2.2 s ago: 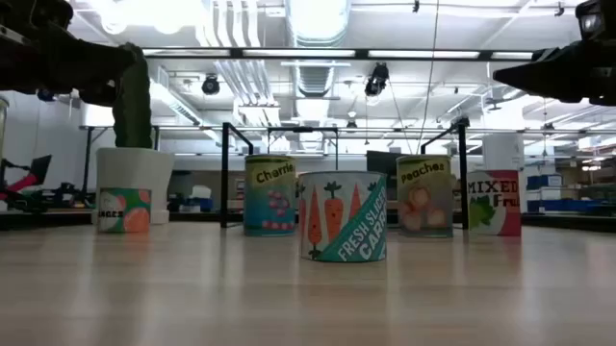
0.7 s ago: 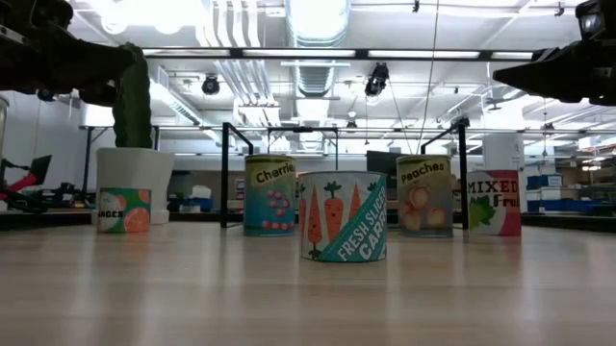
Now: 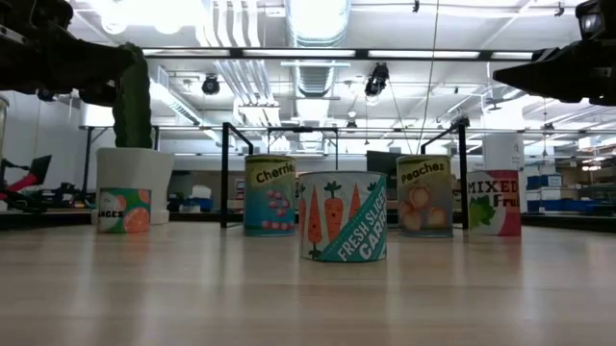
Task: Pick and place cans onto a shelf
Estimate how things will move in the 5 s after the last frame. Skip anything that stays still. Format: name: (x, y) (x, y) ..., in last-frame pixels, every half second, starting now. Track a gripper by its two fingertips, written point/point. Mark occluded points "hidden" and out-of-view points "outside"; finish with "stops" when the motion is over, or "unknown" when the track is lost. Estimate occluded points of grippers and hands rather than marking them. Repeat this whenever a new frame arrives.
robot's left gripper: (132, 59)/(132, 59) (132, 59)/(132, 59) (132, 59)/(132, 59) (132, 59)/(132, 59) (132, 59)/(132, 59) (131, 27)/(131, 27) outside outside outside outside outside
robot's right gripper: (499, 89)/(499, 89) (499, 89)/(499, 89) (499, 89)/(499, 89) (499, 89)/(499, 89) (499, 89)/(499, 89) (499, 88)/(499, 88) (496, 59)/(496, 59) (501, 8)/(500, 9) outside outside outside

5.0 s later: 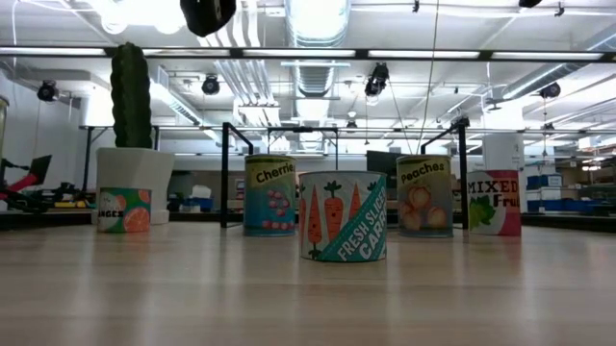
cherries can: (269, 195) (269, 195) (269, 195) (269, 195) (270, 195) (272, 195) (272, 195) (272, 195) (279, 182) (291, 160) (302, 138)
robot's left gripper: outside (279, 59)/(279, 59) (272, 91)/(279, 79) (274, 114)/(286, 105) (274, 160)/(285, 164) (276, 153)/(288, 155) (274, 157)/(285, 159) (275, 164)/(286, 167) (276, 172)/(287, 176) (313, 105)/(315, 103) (305, 113)/(314, 113)

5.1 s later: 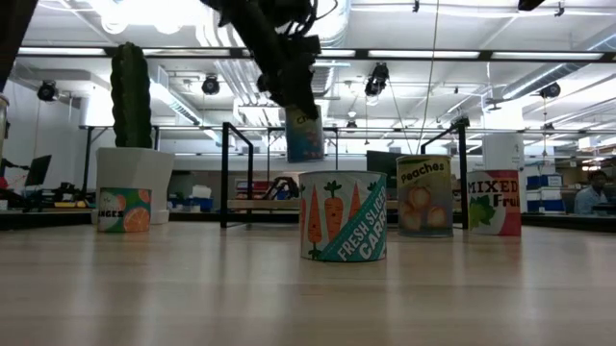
cherries can: (304, 134) (295, 150) (292, 167) (291, 174) (291, 174) (291, 174) (289, 174) (284, 175) (278, 176) (271, 177) (272, 177)
robot's left gripper: (304, 119)/(315, 118) (295, 135)/(306, 137) (296, 136)/(308, 138) (300, 118)/(308, 118) (298, 126)/(298, 125) (307, 126)/(307, 126) (292, 152)/(292, 152) (280, 153)/(280, 153) (281, 144)/(281, 144) (273, 159)/(273, 159) (276, 156)/(276, 156)

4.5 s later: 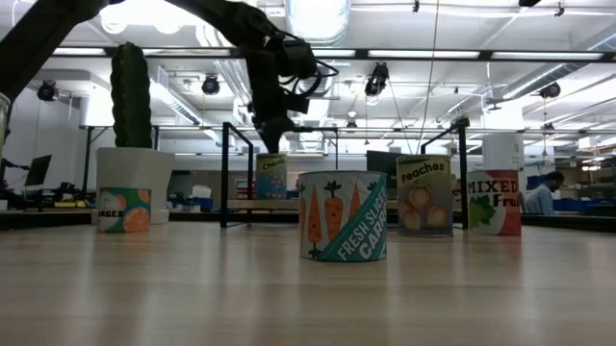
robot's left gripper: (273, 159)/(273, 159) (276, 156)/(276, 156) (278, 153)/(278, 153) (292, 127)/(292, 127) (276, 153)/(276, 153) (273, 156)/(273, 156) (319, 86)/(319, 86) outside outside outside outside
robot's right gripper: outside outside outside outside outside outside outside outside outside (440, 2)/(440, 3) (469, 73)/(468, 73)

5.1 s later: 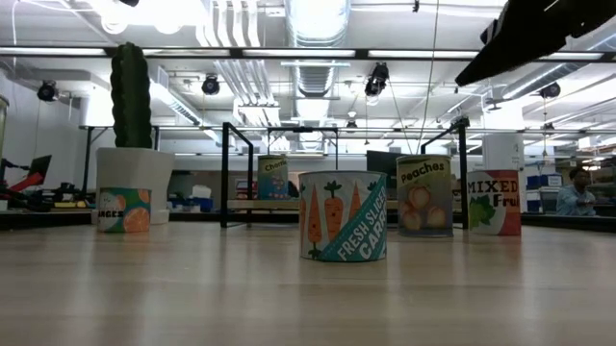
peaches can: (424, 196) (424, 196) (424, 196) (424, 196) (416, 181) (339, 125) (310, 133) (296, 160) (292, 172) stops
robot's right gripper: (467, 77)/(467, 78) (465, 84)/(463, 85) (443, 120)/(440, 128) (438, 162)/(432, 160) (430, 157)/(426, 157) (346, 85)/(347, 95) (299, 130)/(300, 135) (299, 151)/(301, 153) (299, 147)/(302, 151) (335, 134)/(337, 138) (320, 159)/(320, 159)

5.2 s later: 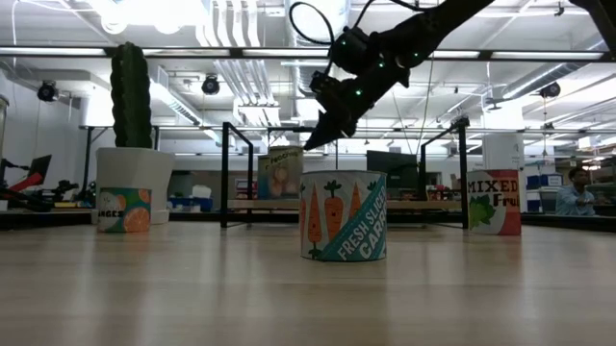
peaches can: (286, 172) (283, 172) (276, 173) (274, 173) (273, 173) (270, 173) stops
robot's right gripper: (307, 149)/(307, 149) (314, 169)/(314, 169) (300, 165)/(300, 165) (288, 166)/(288, 166) (286, 163)/(287, 163) (291, 167)/(292, 167) (286, 159)/(287, 159) (303, 112)/(303, 112) (385, 52)/(385, 53) (424, 8)/(423, 8) outside

